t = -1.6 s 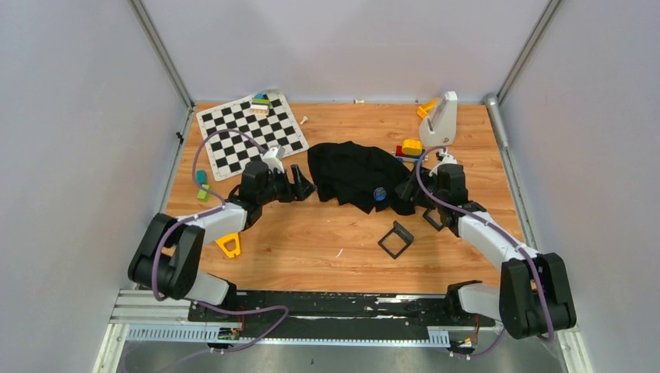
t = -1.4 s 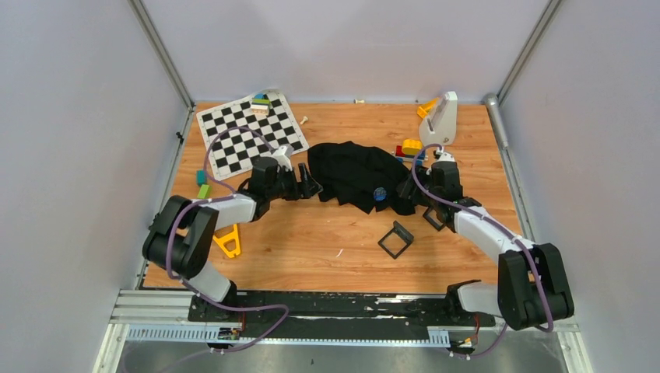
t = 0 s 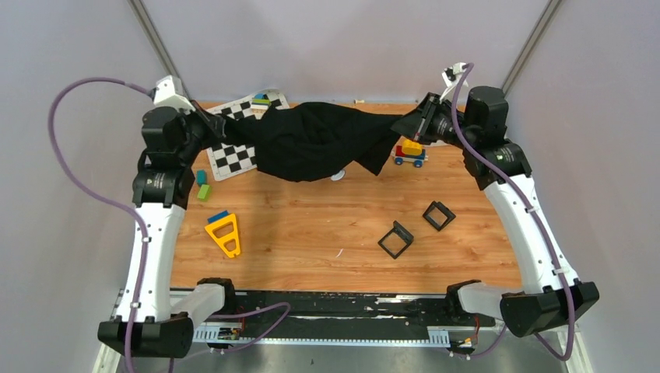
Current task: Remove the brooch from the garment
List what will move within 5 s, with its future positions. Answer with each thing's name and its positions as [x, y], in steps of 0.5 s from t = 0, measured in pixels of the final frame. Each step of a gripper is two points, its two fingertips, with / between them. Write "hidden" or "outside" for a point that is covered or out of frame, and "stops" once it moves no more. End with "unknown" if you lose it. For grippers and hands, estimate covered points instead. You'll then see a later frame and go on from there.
black T-shirt with floral print: [315, 139] [318, 167] [321, 182] [324, 181] [324, 181] [317, 185] [300, 199] [308, 207] [314, 207] [312, 213] [312, 215]
round blue brooch with white back: [337, 174] [330, 199] [325, 213] [324, 212] [322, 210] [305, 201] [265, 185] [291, 179] [307, 176] hidden hidden
robot's left gripper: [221, 117]/[221, 117] [221, 121]/[221, 121] [255, 155]/[275, 148] [264, 185]/[285, 178] [284, 183]/[291, 179] [267, 140]/[267, 140] [214, 118]/[214, 118] [259, 124]/[259, 124] [279, 130]/[279, 130] [279, 126]/[295, 121] [281, 165]/[301, 164]
robot's right gripper: [391, 124]/[392, 124] [379, 171]/[379, 171] [370, 184]/[370, 184] [372, 182]/[373, 182] [372, 182]/[373, 182] [373, 178]/[374, 178] [343, 201]/[343, 201] [367, 178]/[368, 178] [367, 182]/[368, 183] [359, 178]/[359, 178] [353, 185]/[354, 185]

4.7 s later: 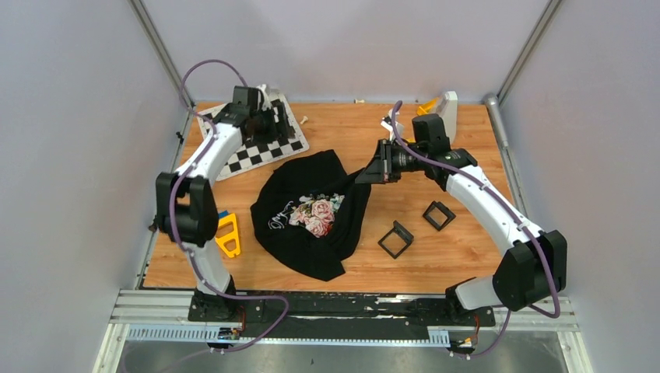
black T-shirt with floral print: [311, 214] [314, 216] [318, 219] [316, 227] [317, 229] [320, 231] stops
robot's left gripper: [274, 141]/[295, 136] [299, 183]/[317, 185] [299, 211]/[309, 211] [301, 236]/[305, 236] [292, 221]/[311, 220] [294, 206]/[309, 204] [306, 205]/[318, 203] [308, 207]/[313, 201] [305, 220]/[310, 211] [319, 211]/[323, 202] [315, 203]/[321, 191]
robot's right gripper: [357, 180]/[357, 180] [360, 199]/[361, 199] [360, 192]/[387, 194] [339, 187]/[363, 188] [330, 190]/[331, 190] [328, 159]/[328, 159] [329, 168]/[330, 168] [325, 172]/[326, 172] stops

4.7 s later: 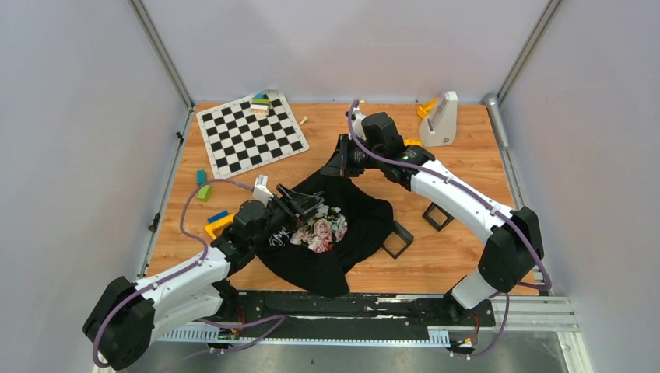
robot's left gripper: [316, 208]/[322, 197] [315, 199]/[322, 188] [316, 193]/[318, 191] [313, 200]/[313, 200] [315, 203]/[315, 203] [320, 205]/[320, 205] stops
robot's right gripper: [323, 172]/[324, 172] [323, 177]/[324, 177] [325, 179]/[326, 179] [326, 178]/[328, 178] [325, 201]/[344, 198] [331, 211]/[345, 209] [328, 201]/[336, 202] [329, 200]/[333, 201] [328, 201]/[331, 202] [324, 206]/[327, 206] [324, 210]/[331, 208]

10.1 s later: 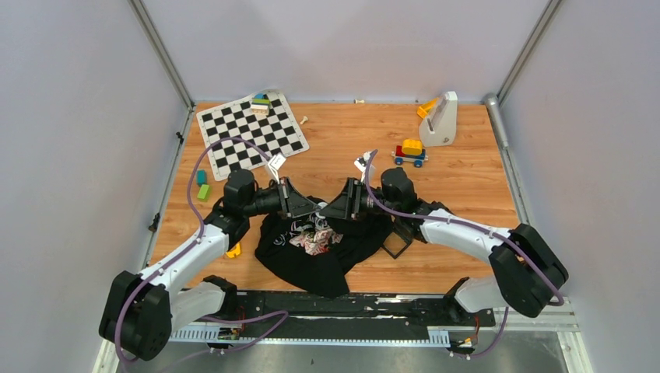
round blue brooch with white back: [321, 208] [319, 206] [305, 210] [305, 214] [315, 207] stops
robot's left gripper: [320, 208]/[320, 208] [316, 203]/[316, 203] [303, 207]/[303, 207] [304, 211]/[304, 211] [313, 203]/[313, 203] stops
robot's right gripper: [320, 213]/[326, 213] [323, 221]/[328, 221] [319, 201]/[320, 201] [328, 185]/[341, 187] [329, 212]/[336, 206] [320, 211]/[324, 206] [318, 210]/[321, 206] [315, 210]/[318, 205] [315, 208]/[317, 205] [314, 206]/[316, 204] [313, 203]/[315, 202]

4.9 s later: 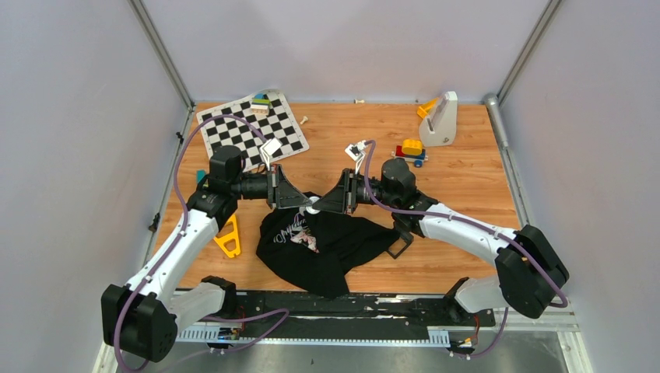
round blue brooch with white back: [312, 204] [311, 203] [311, 202] [311, 204] [313, 203] [323, 197] [330, 201] [337, 204] [340, 208] [334, 214] [328, 216]
robot's left gripper: [312, 202]/[312, 202] [311, 201]/[311, 201] [310, 199]/[310, 199] [309, 201]/[309, 201] [310, 198]/[310, 198] [322, 196]/[322, 196] [329, 206]/[329, 206] [329, 204]/[330, 208] [328, 197]/[337, 230] [326, 194]/[336, 226] [330, 203]/[336, 228]
robot's right gripper: [314, 204]/[315, 203] [313, 201]/[315, 201] [316, 200]/[318, 199] [320, 198]/[327, 197] [332, 188]/[349, 199] [338, 189]/[348, 204] [335, 192]/[341, 203] [334, 198]/[335, 199] [346, 200]/[347, 200] [333, 208]/[334, 208] [329, 209]/[330, 209]

